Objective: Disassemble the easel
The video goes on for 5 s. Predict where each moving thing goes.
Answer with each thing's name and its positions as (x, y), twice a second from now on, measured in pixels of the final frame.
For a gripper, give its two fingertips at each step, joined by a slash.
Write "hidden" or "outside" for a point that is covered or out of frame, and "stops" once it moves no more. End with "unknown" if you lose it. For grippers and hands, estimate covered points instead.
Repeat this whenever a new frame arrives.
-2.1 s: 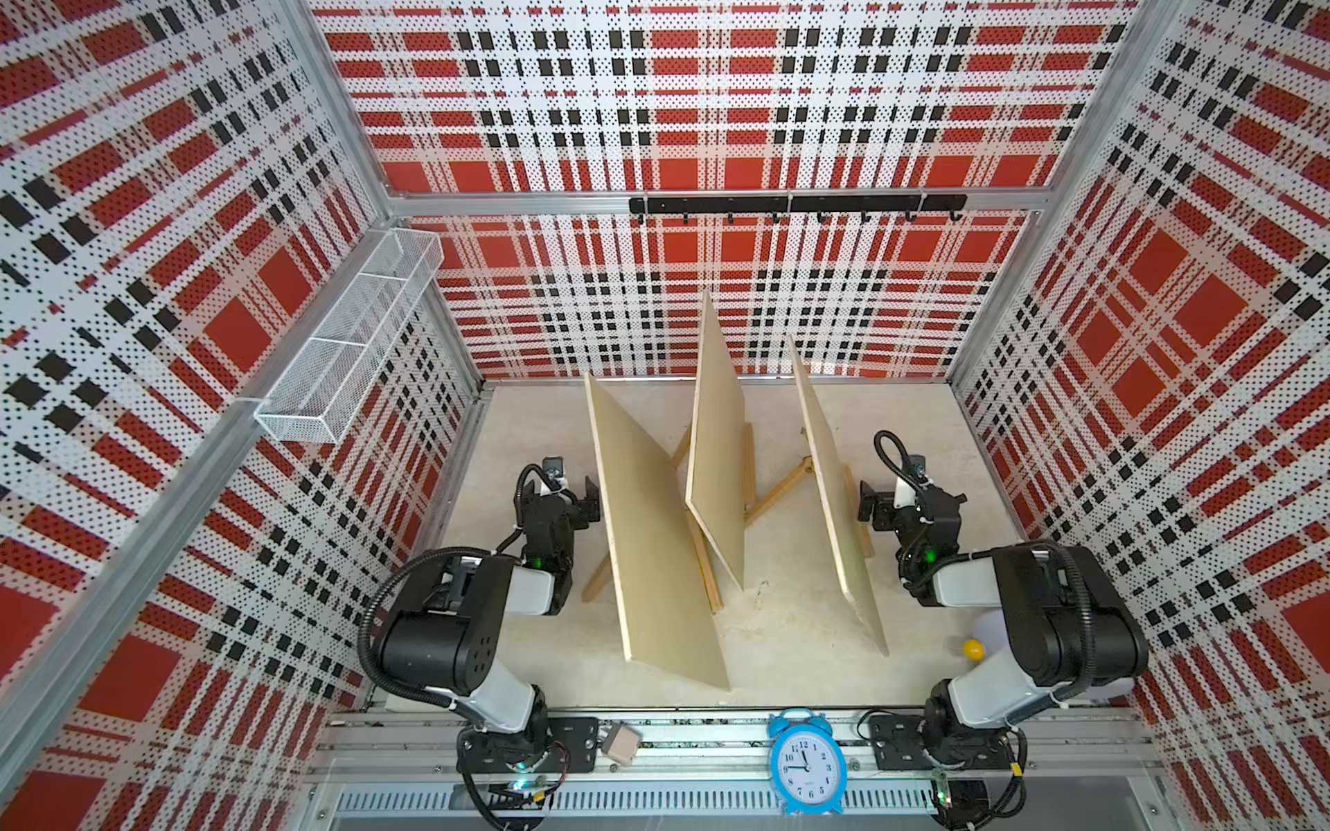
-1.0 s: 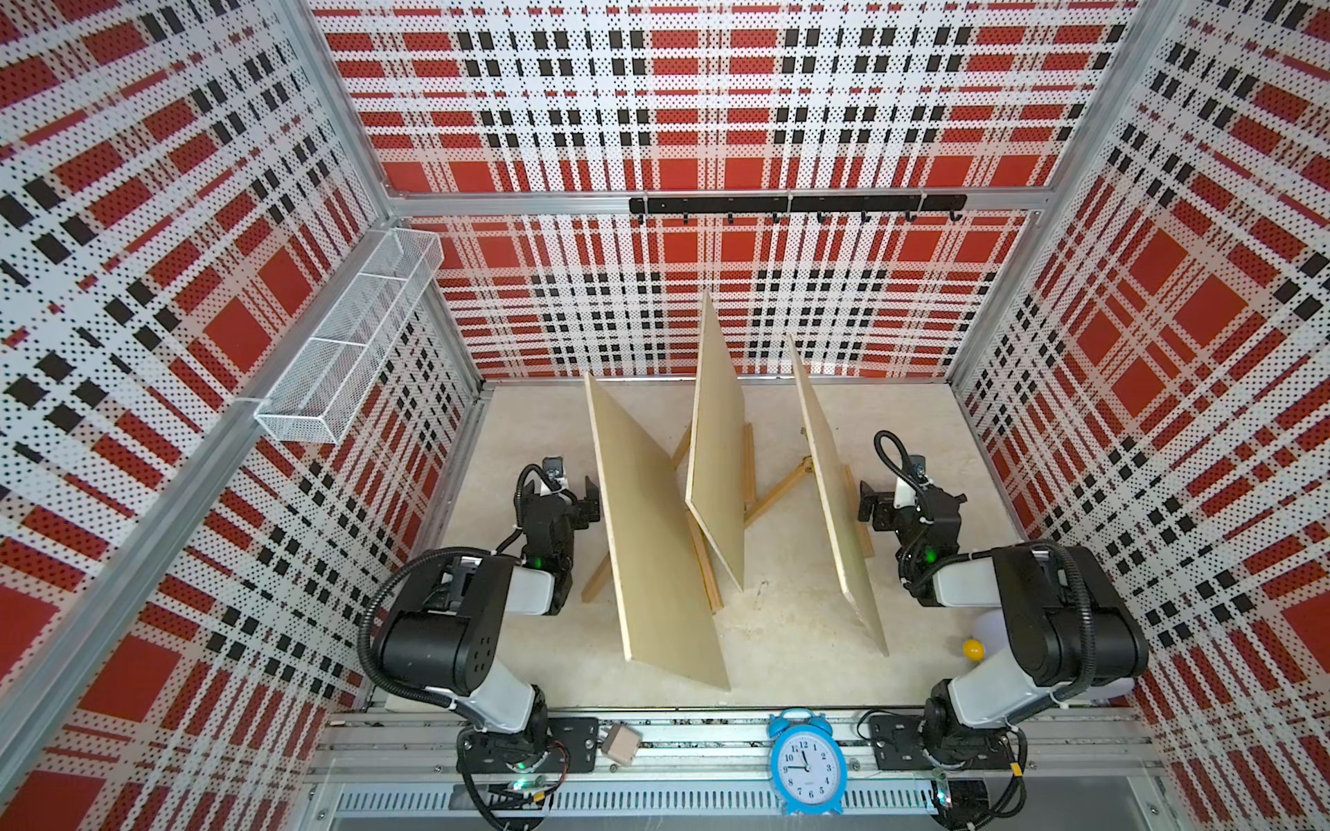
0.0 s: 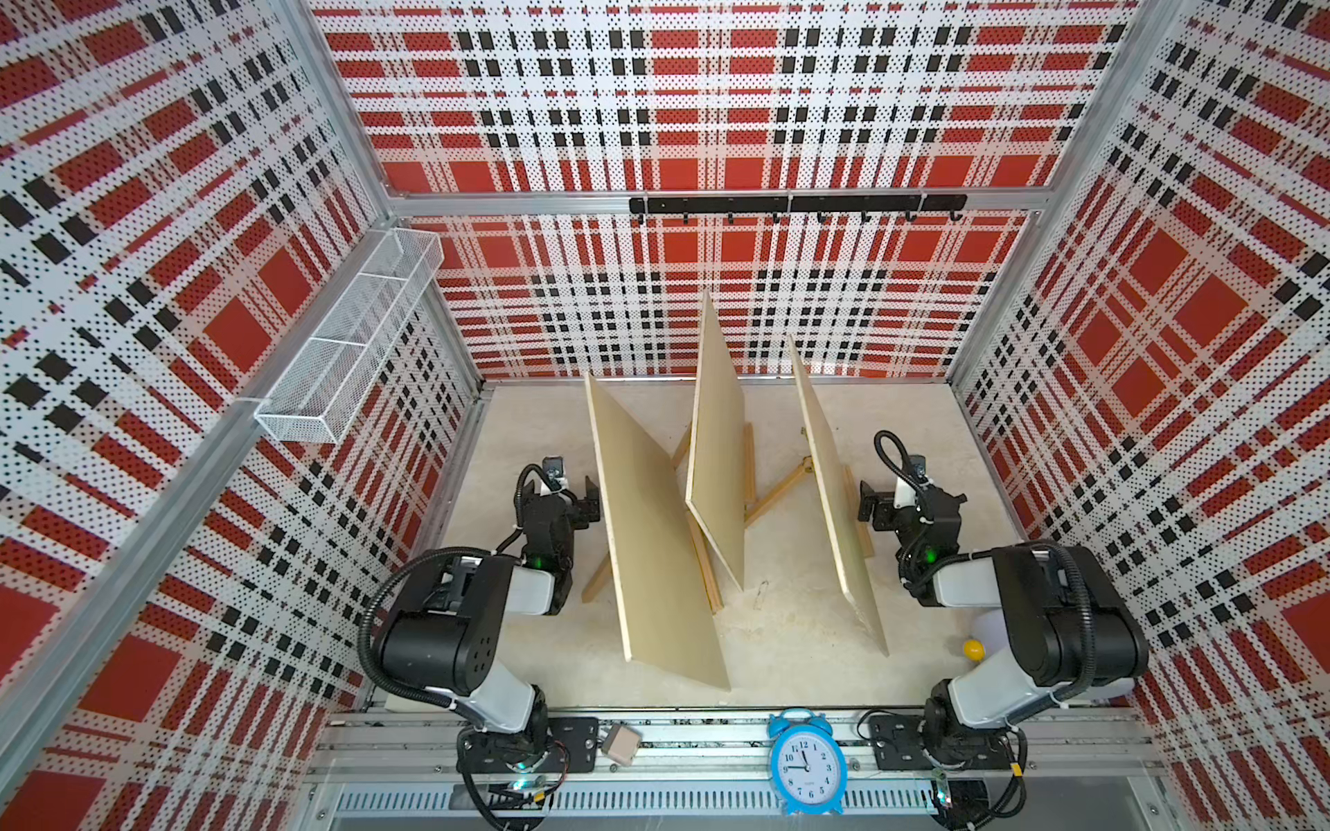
robot's left gripper: (533, 483)/(584, 480) (533, 483)/(584, 480) (533, 483)/(584, 480) (533, 483)/(584, 480) (521, 481)/(572, 475) (468, 426)/(533, 412) (466, 421)/(538, 415) (505, 430)/(560, 420) (581, 497)/(611, 490) (602, 498)/(627, 491) (609, 498)/(628, 493)
robot's right gripper: (863, 484)/(911, 482) (863, 484)/(911, 482) (863, 484)/(911, 482) (863, 484)/(911, 482) (863, 474)/(912, 472) (879, 461)/(929, 470) (886, 458)/(937, 467) (882, 447)/(932, 458) (873, 457)/(919, 468) (868, 458)/(913, 468) (864, 458)/(907, 467)

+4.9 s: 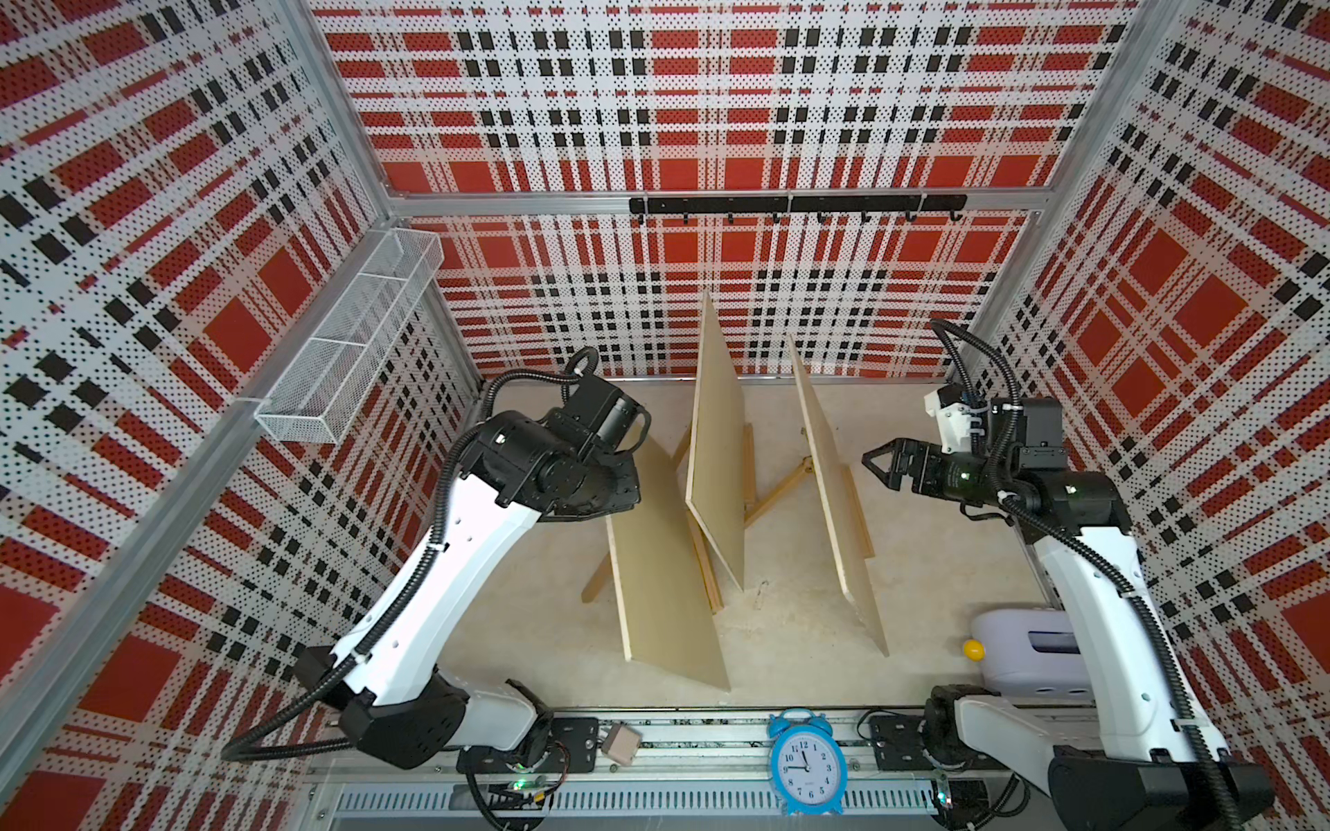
large plywood board: (655, 540) (665, 540) (663, 540) (660, 536) (642, 519) (620, 504) (589, 496) (539, 494) (507, 491) (549, 487) (562, 488)
robot's left gripper: (608, 497)/(627, 493) (621, 498)/(630, 496) (631, 492)/(635, 491) (631, 492)/(636, 490) (621, 480)/(625, 479) (585, 474)/(590, 473) (539, 464)/(544, 462) (470, 480)/(475, 478) (436, 451)/(441, 449) (510, 425)/(515, 423) (501, 461)/(506, 459)
robot's right gripper: (865, 458)/(908, 468) (860, 456)/(902, 465) (859, 456)/(902, 464) (860, 457)/(903, 465) (862, 460)/(906, 467) (862, 461)/(906, 467) (855, 463)/(899, 468) (849, 462)/(893, 467) (846, 454)/(891, 458) (844, 454)/(889, 458) (852, 444)/(894, 436)

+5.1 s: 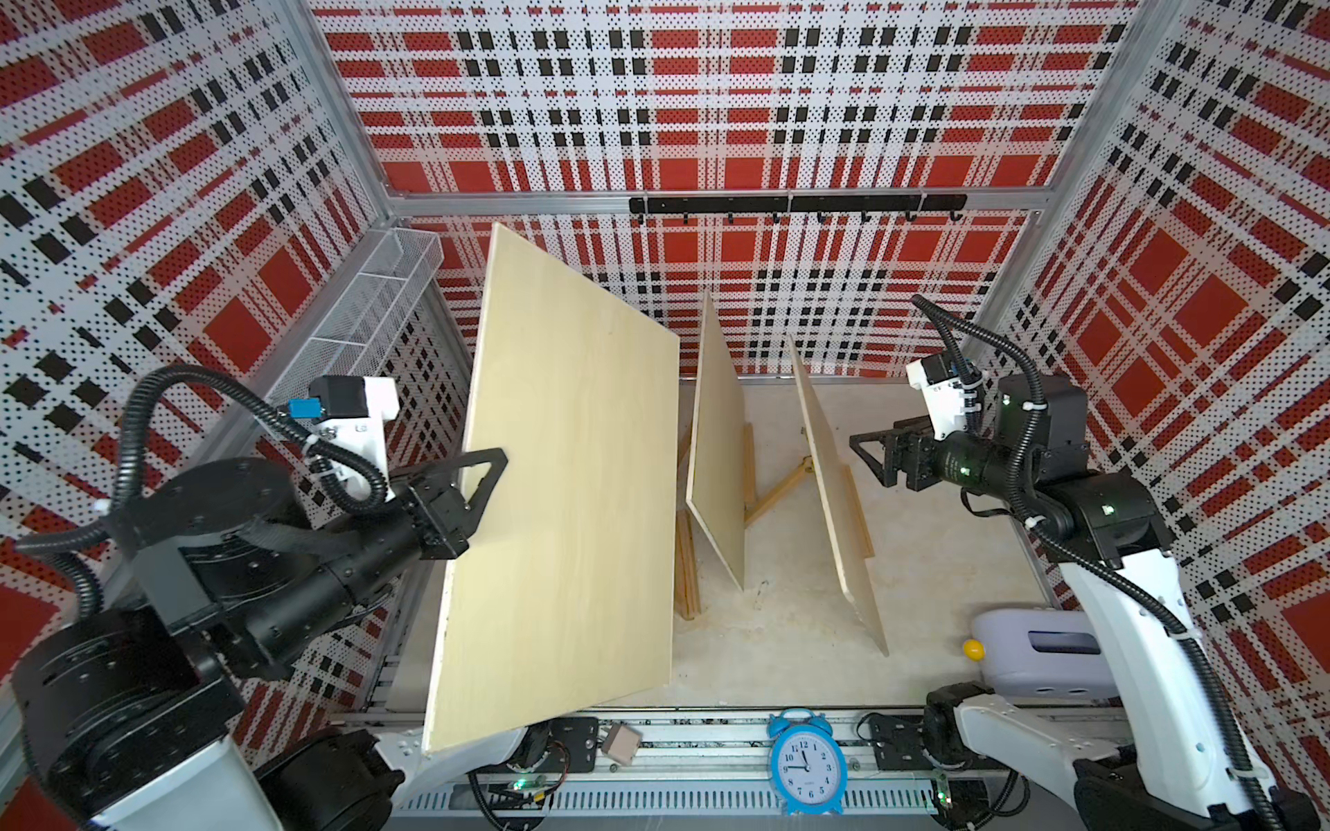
large plywood board: (563, 488) (567, 426) (489, 348) (423, 359) (406, 412) (392, 440) (402, 452) (430, 476) (442, 488) (466, 511) (499, 534)
robot's left gripper: (503, 452)/(508, 451) (483, 417)/(487, 416) (424, 380)/(428, 380) (344, 387)/(349, 385) (358, 428)/(364, 426) (321, 461)/(327, 459) (348, 460)/(354, 458) (379, 470)/(385, 469) (393, 470)/(400, 469) (413, 480)/(420, 479) (466, 484)/(472, 483)
robot's right gripper: (850, 441)/(892, 427) (776, 496)/(804, 455) (716, 572)/(733, 523) (636, 616)/(649, 568) (601, 579)/(622, 541) (600, 549)/(622, 518) (603, 552)/(624, 523) (602, 543)/(620, 519) (601, 541)/(612, 527) (600, 539)/(608, 530) (594, 506)/(601, 494)

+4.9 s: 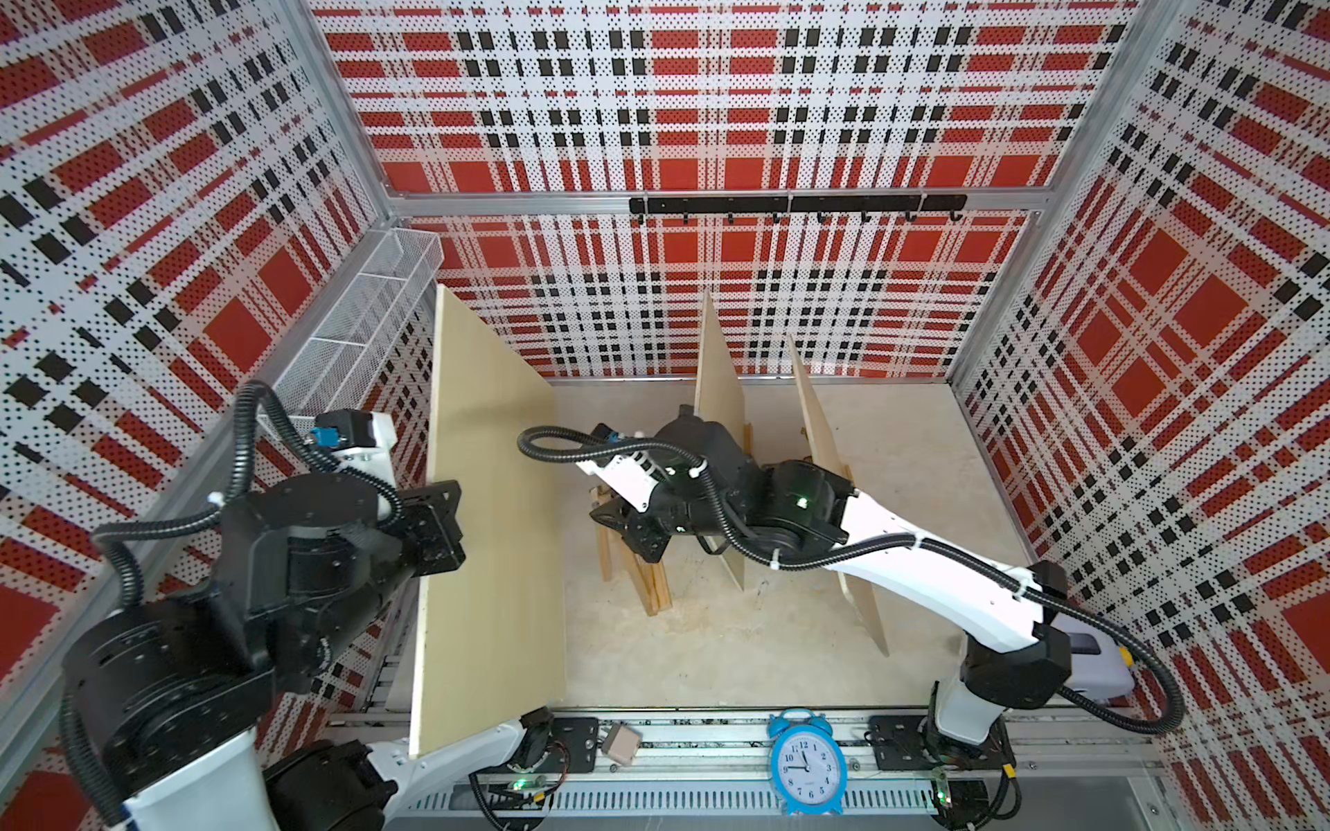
large plywood board: (492, 532) (526, 540) (582, 524) (596, 501) (587, 494) (580, 494) (568, 494) (563, 504) (590, 532) stops
small wooden easel: (634, 540) (651, 467) (819, 339) (980, 297) (1058, 325) (1005, 342) (998, 345) (994, 343) (982, 345) (995, 362) (995, 443)
robot's left gripper: (454, 484)/(460, 483) (501, 485)/(507, 484) (543, 470)/(548, 468) (559, 437)/(563, 435) (559, 437)/(562, 436) (555, 444)/(558, 443) (539, 445)/(543, 444) (506, 457)/(528, 454) (487, 451)/(511, 448) (517, 439)/(542, 435) (533, 383)/(559, 377)
robot's right gripper: (593, 516)/(600, 505) (660, 465)/(664, 448) (838, 360)/(850, 342) (990, 291)/(1013, 280) (1030, 308)/(1053, 302) (973, 320)/(995, 313) (964, 321)/(986, 315) (961, 320)/(982, 314) (945, 320)/(966, 314) (961, 330)/(982, 326) (969, 364)/(985, 364)

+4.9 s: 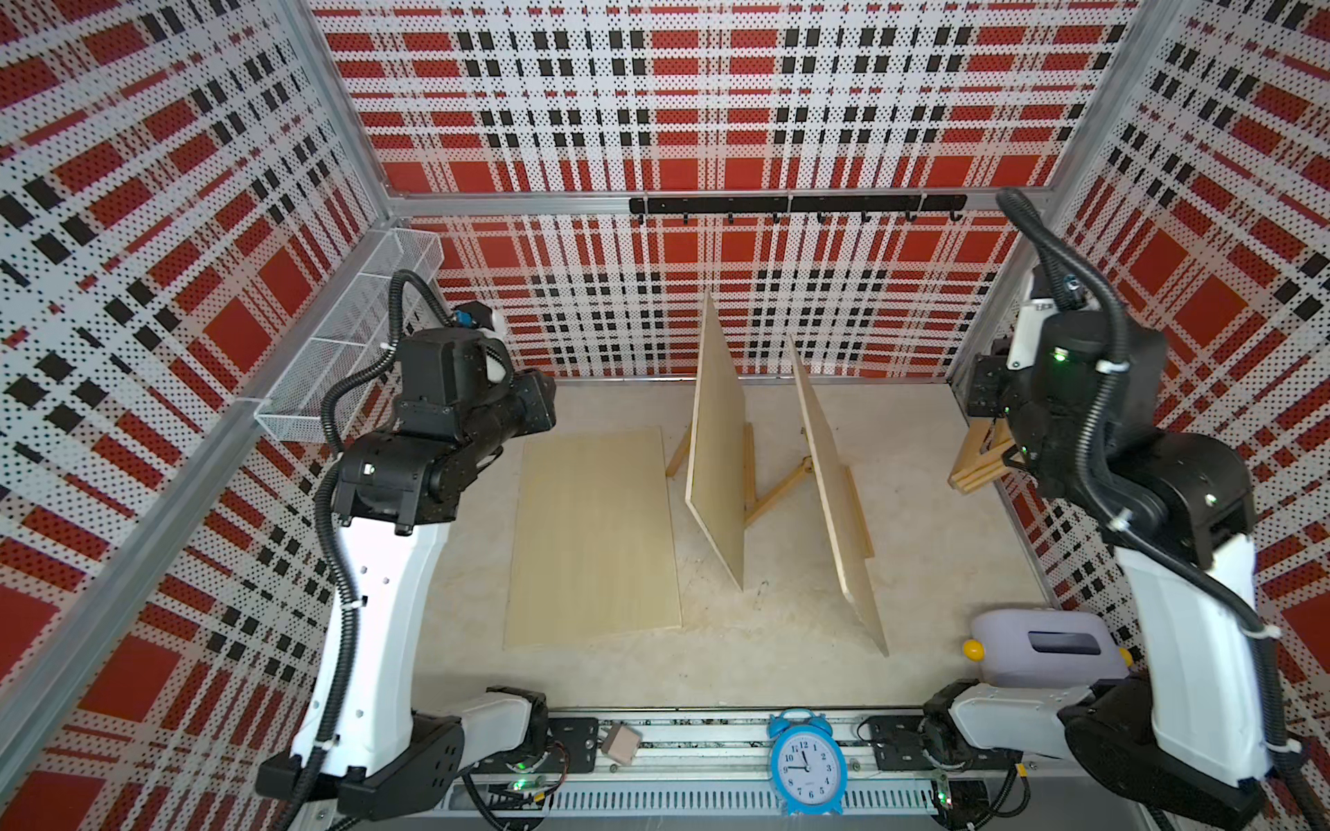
small wooden easel: (1002, 438) (968, 459) (946, 479) (966, 495) (949, 479) (935, 463) stops
robot's left gripper: (527, 389)/(553, 383) (548, 375)/(572, 369) (549, 366)/(571, 360) (576, 363)/(598, 358) (571, 366)/(593, 360) (569, 368)/(592, 362) (589, 374)/(612, 369) (590, 372)/(613, 368) (595, 374)/(618, 369) (600, 366)/(621, 363) (584, 508)/(600, 501)
robot's right gripper: (990, 343)/(1008, 343) (926, 395)/(938, 396) (924, 401)/(937, 402) (951, 423)/(964, 424) (927, 412)/(937, 413) (912, 395)/(922, 395) (911, 405)/(919, 406) (895, 405)/(902, 405) (878, 394)/(897, 397) (895, 389)/(915, 392) (887, 390)/(910, 391)

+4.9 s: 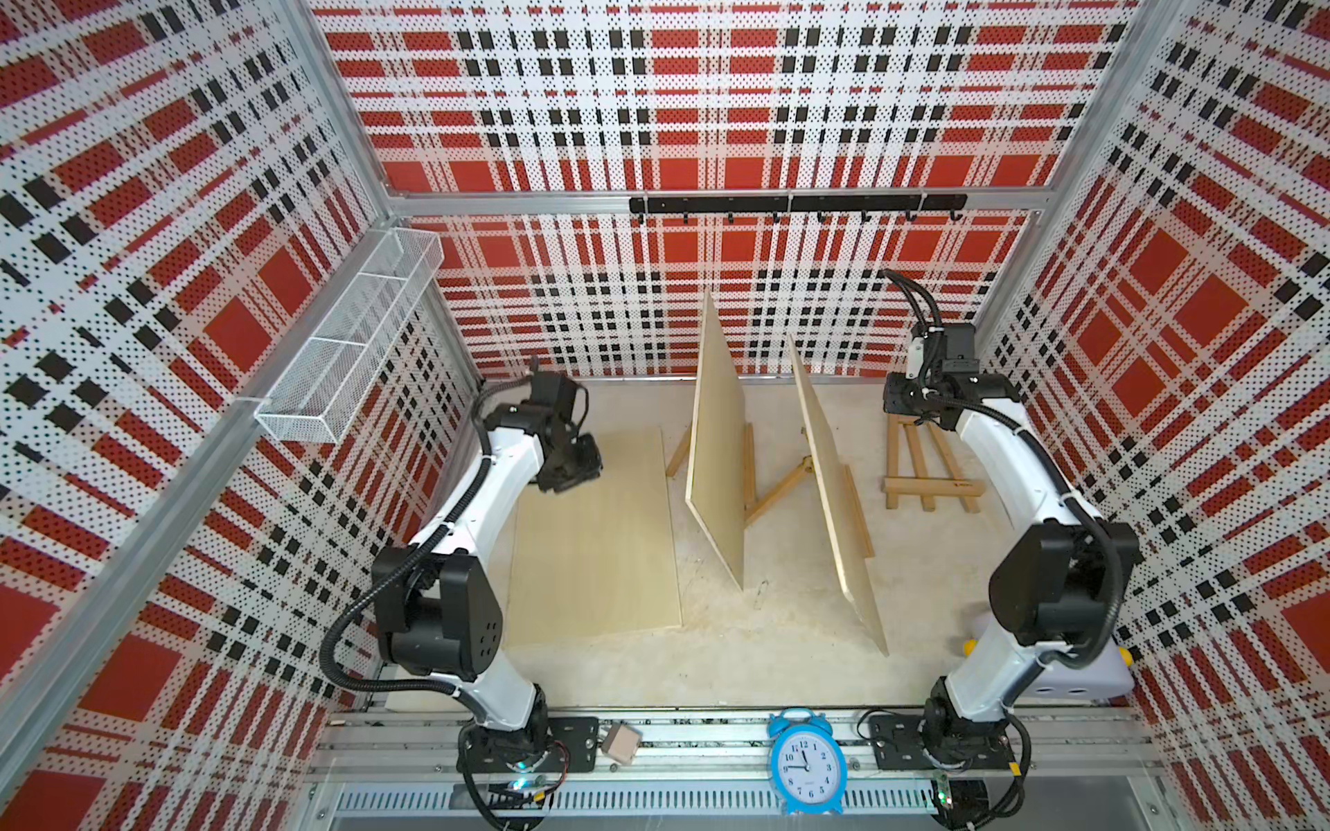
robot's left gripper: (581, 480)/(597, 473) (591, 580)/(609, 573) (566, 654)/(580, 638) (581, 649)/(587, 637) (562, 638)/(567, 625) (555, 627)/(561, 613) (546, 617)/(553, 602) (535, 567)/(544, 552) (571, 394)/(591, 384) (666, 363)/(692, 360) (680, 375)/(706, 374)
robot's right gripper: (888, 394)/(909, 396) (887, 398)/(911, 398) (882, 382)/(906, 382) (877, 381)/(901, 382) (877, 379)/(901, 379) (880, 378)/(904, 378) (879, 382)/(904, 382) (881, 381)/(908, 381) (878, 378)/(905, 378) (861, 388)/(887, 388) (851, 412)/(878, 412)

